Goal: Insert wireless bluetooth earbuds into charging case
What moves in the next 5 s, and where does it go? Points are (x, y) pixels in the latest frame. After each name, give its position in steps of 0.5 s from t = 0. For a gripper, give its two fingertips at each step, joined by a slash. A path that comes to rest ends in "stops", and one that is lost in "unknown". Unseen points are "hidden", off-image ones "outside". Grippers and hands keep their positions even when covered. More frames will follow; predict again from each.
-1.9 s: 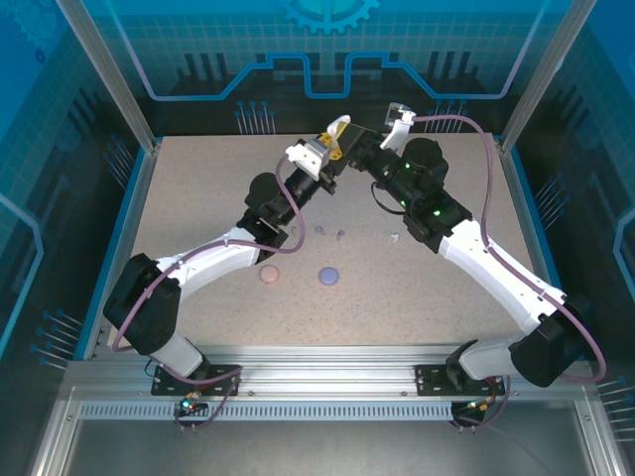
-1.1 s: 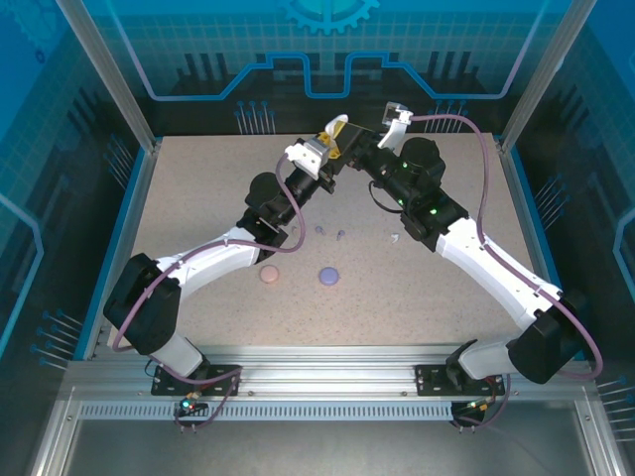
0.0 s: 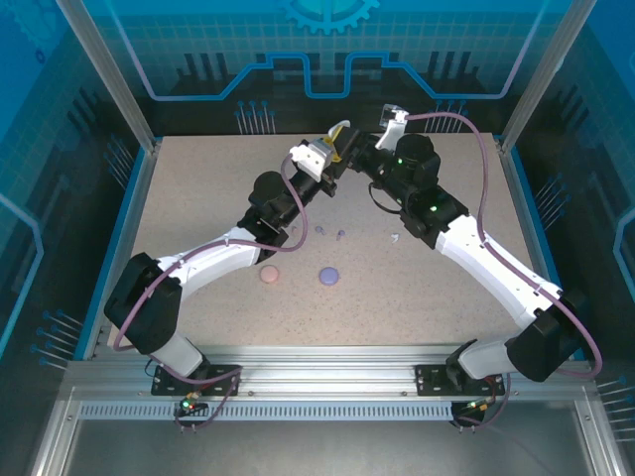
white charging case: (340, 133) (341, 133) (336, 131) (329, 134) (327, 139) stops
white earbud: hidden hidden (332, 137) (327, 141) (325, 145) stops
robot's left gripper: (338, 138)/(346, 143) (340, 139)/(347, 144) (336, 135)/(343, 140) (327, 137)/(334, 142) (323, 144)/(330, 149) stops
robot's right gripper: (344, 123)/(352, 127) (346, 119)/(358, 128) (429, 122)/(446, 138) (401, 205)/(421, 213) (391, 217)/(409, 224) (391, 225)/(408, 230) (393, 231)/(407, 236) (394, 231)/(407, 235) (396, 232)/(406, 234) (390, 232)/(399, 232) (387, 225)/(403, 229)

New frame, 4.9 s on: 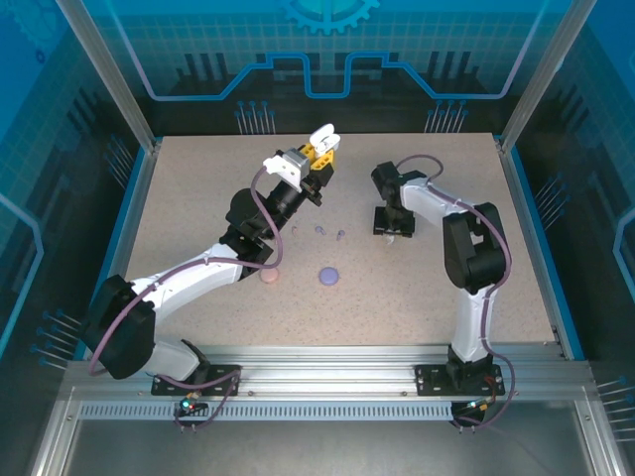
white charging case: (324, 140) (325, 140) (325, 140) (325, 140) (326, 140) (326, 140) (326, 140) (327, 141) (329, 142) (332, 144) (337, 149)
white earbud: (322, 147) (323, 147) (323, 147) (323, 147) (324, 147) (324, 147) (324, 147) (325, 147) (327, 148) (330, 150) (334, 155)
robot's right gripper: (386, 229)/(403, 232) (384, 220)/(398, 228) (387, 227)/(401, 234) (387, 232)/(400, 237) (388, 232)/(398, 236) (388, 232)/(398, 236) (392, 231)/(399, 234) (400, 226)/(407, 228) (397, 194)/(405, 195) (400, 145)/(410, 146) (382, 118)/(393, 117)

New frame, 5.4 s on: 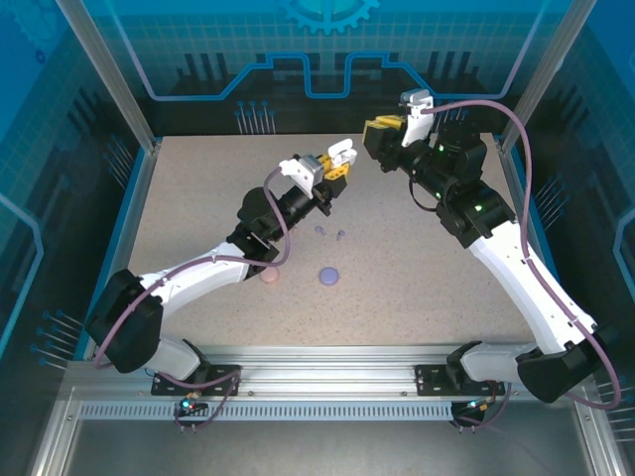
robot's right gripper: (373, 117)/(383, 115) (362, 129)/(371, 125) (358, 136)/(367, 130) (358, 139)/(367, 133) (359, 143)/(367, 138) (362, 144)/(370, 140) (360, 147)/(367, 142) (358, 149)/(367, 143) (358, 149)/(371, 141) (360, 153)/(374, 144) (362, 160)/(378, 149)

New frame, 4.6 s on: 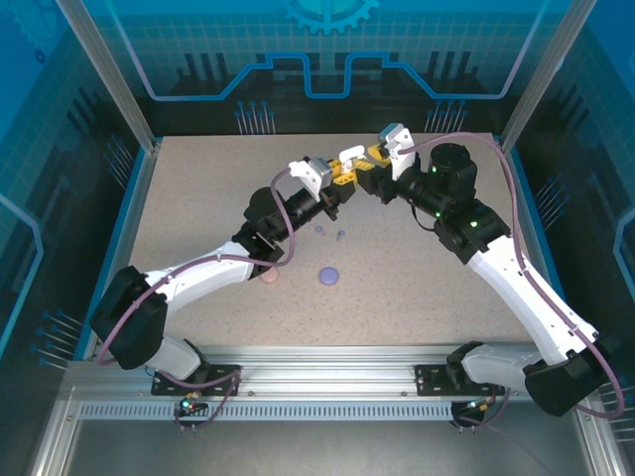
white charging case: (352, 159) (354, 158) (355, 157) (356, 158) (363, 166) (369, 175) (373, 183) (379, 193) (393, 207) (397, 213) (399, 217)
white earbud: (357, 162) (362, 160) (363, 159) (364, 160) (370, 169) (376, 178) hidden hidden hidden hidden hidden
white earbud: (347, 165) (350, 163) (351, 162) (352, 163) (358, 171) (364, 178) hidden hidden hidden hidden hidden
robot's left gripper: (350, 162)/(356, 168) (351, 161)/(357, 166) (351, 160)/(357, 165) (354, 161)/(360, 167) (362, 171)/(367, 178) (366, 175)/(371, 181) (368, 178)/(373, 184) (376, 194)/(381, 197) (396, 208)/(400, 207) (400, 215)/(404, 213) (395, 217)/(409, 210)
robot's right gripper: (361, 155)/(375, 146) (363, 162)/(379, 151) (382, 166)/(402, 155) (392, 104)/(412, 105) (376, 114)/(379, 114) (357, 147)/(357, 147) (373, 154)/(375, 154) (419, 175)/(428, 179) (436, 196)/(446, 202) stops

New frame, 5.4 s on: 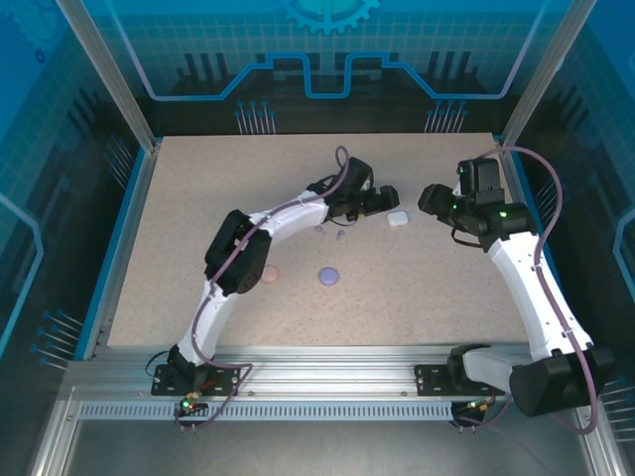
round purple charging case: (328, 276) (328, 276) (328, 276) (328, 276) (327, 275) (326, 275) (330, 270) (341, 259) stops
robot's left gripper: (367, 208)/(395, 201) (307, 167)/(342, 166) (236, 187)/(269, 174) (228, 186)/(258, 167) (231, 186)/(260, 167) (236, 186)/(264, 167) (238, 185)/(266, 166) (240, 185)/(268, 167) (244, 185)/(271, 167) stops
robot's right gripper: (432, 195)/(451, 206) (388, 227)/(413, 234) (326, 246)/(355, 255) (327, 261)/(350, 282) (324, 263)/(342, 285) (318, 259)/(335, 280) (323, 264)/(336, 274) (331, 246)/(355, 249) (336, 244)/(360, 252) (332, 244)/(354, 257) (335, 251)/(355, 264)

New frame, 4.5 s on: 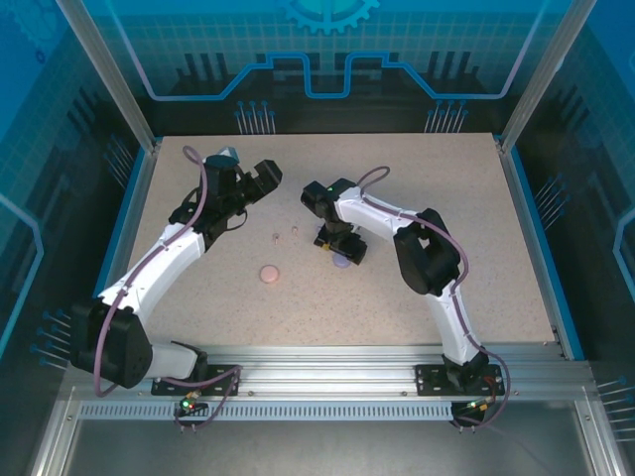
round purple charging case: (341, 259) (341, 258) (341, 258) (342, 260) (346, 263) (346, 264) (346, 262) (346, 258) (346, 254) (345, 249) (343, 245)
robot's left gripper: (246, 187)/(273, 169) (246, 187)/(274, 170) (248, 188)/(275, 171) (253, 193)/(280, 177) (254, 205)/(280, 189) (255, 206)/(281, 190) (257, 206)/(284, 191) (262, 210)/(288, 195) (272, 233)/(296, 219) (304, 251)/(323, 245) (321, 254)/(333, 250)
robot's right gripper: (333, 244)/(354, 257) (335, 251)/(355, 264) (335, 251)/(351, 262) (340, 256)/(354, 261) (339, 261)/(358, 264) (340, 260)/(360, 266) (340, 260)/(359, 265) (342, 258)/(358, 263) (343, 253)/(357, 259) (343, 242)/(354, 251) (339, 234)/(349, 245)

